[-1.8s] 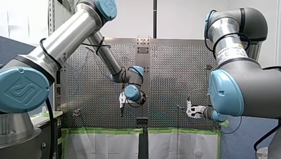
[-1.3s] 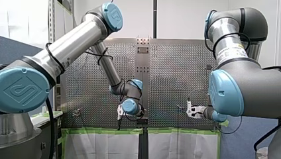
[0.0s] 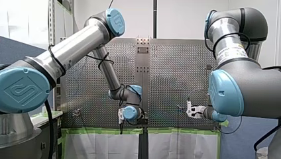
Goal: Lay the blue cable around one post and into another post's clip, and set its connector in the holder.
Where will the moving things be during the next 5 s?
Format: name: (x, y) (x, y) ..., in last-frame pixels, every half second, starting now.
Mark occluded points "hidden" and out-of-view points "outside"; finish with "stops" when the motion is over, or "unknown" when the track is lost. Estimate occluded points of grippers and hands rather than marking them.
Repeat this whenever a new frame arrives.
robot's left gripper: (142, 113) (140, 117) (140, 118) (142, 115) (141, 115) (141, 115) (141, 116) (142, 117) (142, 117) (144, 117) (145, 117)

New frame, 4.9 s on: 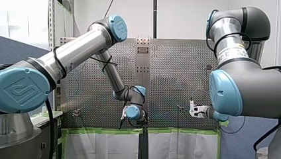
blue cable: (125, 105) (126, 105) (129, 105) (134, 105) (137, 104) (139, 103) stops
robot's left gripper: (145, 117) (146, 117) (150, 116) (158, 112) (166, 112) (172, 115) (174, 115) (175, 113) (173, 113) (171, 114) (170, 112)
robot's right gripper: (196, 109) (196, 109) (200, 109) (206, 109) (211, 107) (216, 107) (217, 106) (214, 106) stops

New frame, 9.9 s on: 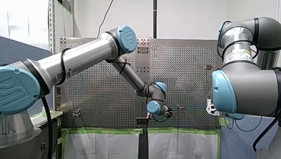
robot's left gripper: (171, 114) (171, 113) (171, 113) (171, 107) (164, 97) (158, 88) (155, 81) (151, 77) (144, 69) (139, 67) (135, 79)
robot's right gripper: (213, 108) (213, 108) (213, 108) (213, 108) (212, 108) (214, 108) (213, 105) (210, 104) (209, 104) stops

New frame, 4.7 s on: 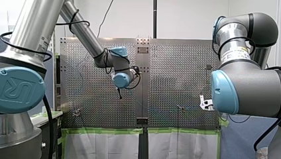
blue cable: (137, 101) (137, 101) (137, 101) (137, 100) (138, 98) (141, 95) (144, 93) (147, 92) (149, 90) (150, 91) (150, 93)
robot's left gripper: (137, 71) (134, 83) (127, 93) (119, 101) (115, 101) (116, 101) (116, 101) stops
robot's right gripper: (208, 104) (207, 104) (207, 104) (206, 101) (202, 93) (196, 86) (195, 76) (197, 70) (203, 70) (208, 64) (212, 63)

